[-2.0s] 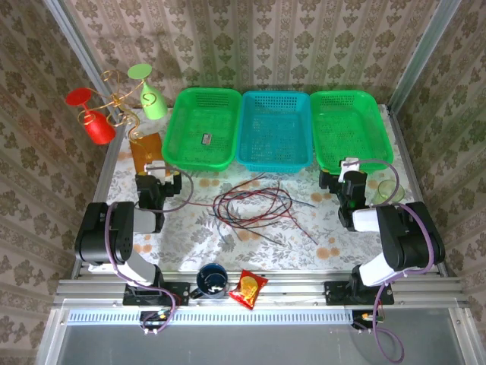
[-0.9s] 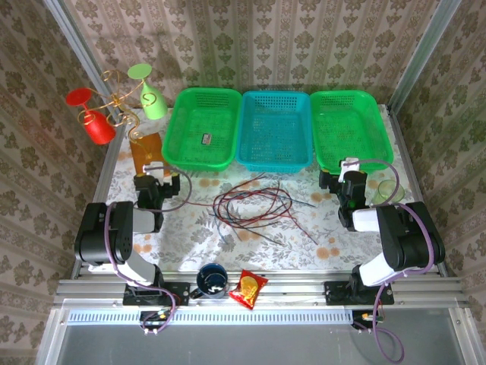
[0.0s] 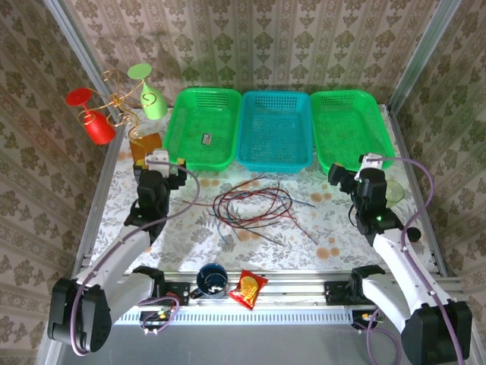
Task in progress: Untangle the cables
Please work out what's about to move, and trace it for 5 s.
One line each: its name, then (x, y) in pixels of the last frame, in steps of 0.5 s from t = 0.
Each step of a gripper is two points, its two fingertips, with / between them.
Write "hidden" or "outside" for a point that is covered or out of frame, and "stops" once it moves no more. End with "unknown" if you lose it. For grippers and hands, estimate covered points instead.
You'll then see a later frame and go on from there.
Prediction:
red cable: (258, 207) (258, 207) (258, 207) (258, 206) (260, 204) (267, 192) (277, 164) (281, 155) (282, 150) (280, 150) (278, 167)
black cable: (257, 208) (257, 208) (257, 208) (257, 207) (259, 205) (265, 195) (275, 168) (278, 160) (280, 156) (278, 154) (274, 169)
blue cable: (252, 207) (252, 207) (252, 207) (252, 207) (252, 204) (248, 192) (249, 199) stops
robot's left gripper: (146, 160)/(177, 160) (179, 177)/(207, 183) (193, 188)/(219, 193) (200, 190)/(225, 196) (202, 192)/(227, 198) (209, 184)/(233, 187) (210, 165)/(234, 167) (229, 168)/(246, 181) (249, 190)/(260, 209) (267, 193)/(267, 194) (256, 197)/(256, 197)
robot's right gripper: (337, 165)/(366, 171) (300, 201)/(319, 205) (288, 208)/(301, 211) (283, 208)/(288, 210) (286, 207)/(286, 207) (292, 191)/(292, 191) (295, 157)/(296, 158) (299, 143)/(299, 143) (298, 141)/(298, 142) (298, 145)/(298, 146) (296, 160)/(296, 161)

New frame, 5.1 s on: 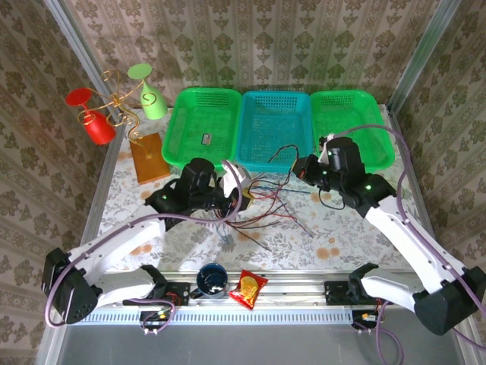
red cable: (278, 172) (267, 180) (269, 163) (267, 158) (267, 163) (269, 162) (288, 156) (293, 148) (322, 144) (342, 141) (393, 140)
black cable: (273, 173) (263, 177) (264, 160) (261, 151) (262, 152) (258, 150) (234, 142) (206, 144) (183, 152) (167, 164) (143, 197)
robot's left gripper: (253, 199)/(253, 199) (236, 199)/(236, 199) (240, 177)/(240, 177) (243, 163)/(243, 163) (244, 165)/(244, 165) (240, 161)/(240, 161) (195, 145)/(195, 145) (147, 144)/(147, 144) (102, 155)/(102, 155) (79, 178)/(79, 178) (63, 193)/(63, 193)
robot's right gripper: (293, 166)/(294, 166) (280, 168)/(295, 179) (292, 159)/(304, 168) (255, 160)/(263, 167) (243, 151)/(248, 158) (255, 163)/(256, 163) (311, 159)/(312, 159) (344, 153)/(345, 154) (384, 147)/(385, 147) (407, 136)/(408, 137) (429, 139)/(429, 140)

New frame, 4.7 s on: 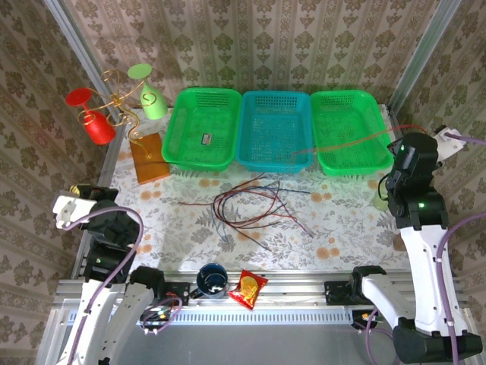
red cable: (361, 139) (414, 141) (409, 103) (381, 63) (369, 100) (346, 119) (334, 135) stops
black cable: (150, 167) (138, 217) (163, 169) (176, 189) (175, 204) (177, 205) (176, 202) (182, 147) (187, 98) (186, 78) (189, 68)
robot's left gripper: (74, 188)/(74, 188) (68, 189)/(68, 189) (119, 150)/(119, 150) (134, 156)/(134, 156) (136, 163)/(136, 163) (143, 169)/(143, 169) (139, 161)/(139, 161) (147, 103)/(147, 103) (148, 47)/(148, 47) (146, 16)/(146, 16) (149, 17)/(149, 17)
robot's right gripper: (421, 137)/(422, 138) (424, 133)/(425, 134) (423, 85)/(424, 85) (411, 38)/(412, 39) (379, 79)/(380, 79) (348, 144)/(349, 145) (341, 139)/(363, 150) (347, 113)/(374, 125) stops

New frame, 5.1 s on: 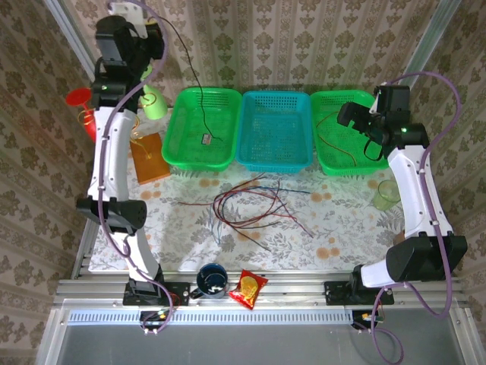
black cable: (193, 73) (216, 128) (208, 137) (207, 140) stops
robot's left gripper: (154, 26)/(154, 26) (197, 101)/(197, 101) (193, 117)/(193, 117) (204, 140)/(207, 140) (197, 133)/(215, 134) (222, 159)/(240, 164) (229, 195)/(245, 198) (229, 201)/(242, 203) (248, 212)/(255, 216) (253, 212)/(259, 215) (255, 215)/(259, 217)
robot's right gripper: (346, 113)/(374, 124) (345, 117)/(373, 128) (342, 121)/(370, 132) (337, 131)/(364, 143) (327, 149)/(354, 160) (301, 198)/(325, 209) (305, 209)/(320, 214) (295, 214)/(307, 216) (299, 204)/(310, 207) (309, 205)/(320, 209) (307, 206)/(318, 210)

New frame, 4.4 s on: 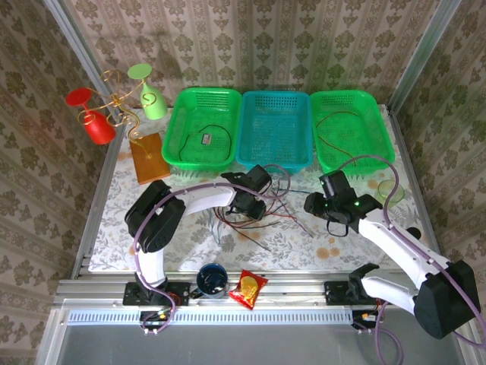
red cable: (264, 212) (264, 209) (265, 206) (263, 201) (252, 187) (248, 163) (251, 151) stops
black cable: (241, 208) (241, 208) (241, 208) (242, 208) (246, 207) (248, 199) (249, 194) stops
blue cable: (249, 200) (249, 199) (249, 198) (250, 198) (256, 198) (260, 199) stops
red cable: (238, 198) (240, 198) (241, 198) (243, 198) (251, 199) (259, 196) stops
robot's left gripper: (252, 211)/(259, 214) (254, 215)/(259, 217) (256, 215)/(256, 215) (258, 196)/(258, 196) (254, 166)/(254, 166) (253, 142)/(253, 142) (250, 122)/(250, 122) (258, 124)/(258, 124) (259, 124)/(259, 124) (256, 126)/(256, 126) (254, 128)/(254, 128)
robot's right gripper: (309, 204)/(320, 208) (307, 206)/(318, 210) (307, 207)/(318, 210) (304, 195)/(317, 201) (297, 184)/(309, 190) (296, 177)/(307, 183) (287, 174)/(298, 173) (253, 155)/(264, 148) (251, 150)/(251, 150) (250, 153)/(265, 141) (250, 139)/(250, 138)

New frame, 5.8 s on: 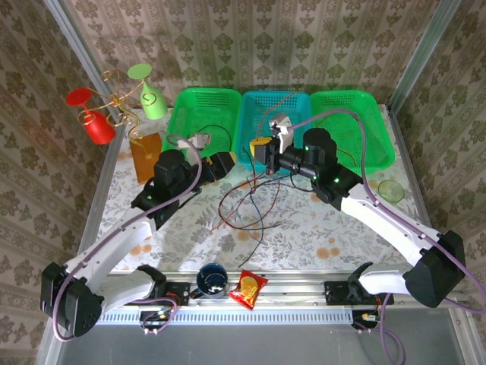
red cable: (254, 160) (256, 161) (261, 162) (284, 134) (307, 136) (341, 144) (382, 143) (380, 115) (368, 89) (361, 112) (355, 135)
black cable: (252, 198) (253, 196) (255, 181) (247, 141) (243, 141) (211, 151) (173, 155) (159, 152) (168, 156) (175, 157) (181, 158)
robot's left gripper: (226, 159)/(235, 156) (244, 154)/(251, 148) (253, 140)/(253, 140) (244, 108)/(244, 108) (234, 135)/(234, 135) (195, 136)/(195, 136) (159, 146)/(159, 146) (161, 150)/(161, 150) (170, 150)/(170, 150) (173, 151)/(173, 151) (183, 152)/(183, 152)
robot's right gripper: (251, 144)/(251, 144) (253, 144)/(253, 144) (259, 142)/(260, 141) (274, 116)/(275, 115) (308, 118)/(309, 118) (351, 130)/(352, 130) (380, 133)/(380, 133) (378, 94)/(379, 94) (374, 29)/(375, 29) (349, 101)/(350, 101) (340, 137)/(343, 137)

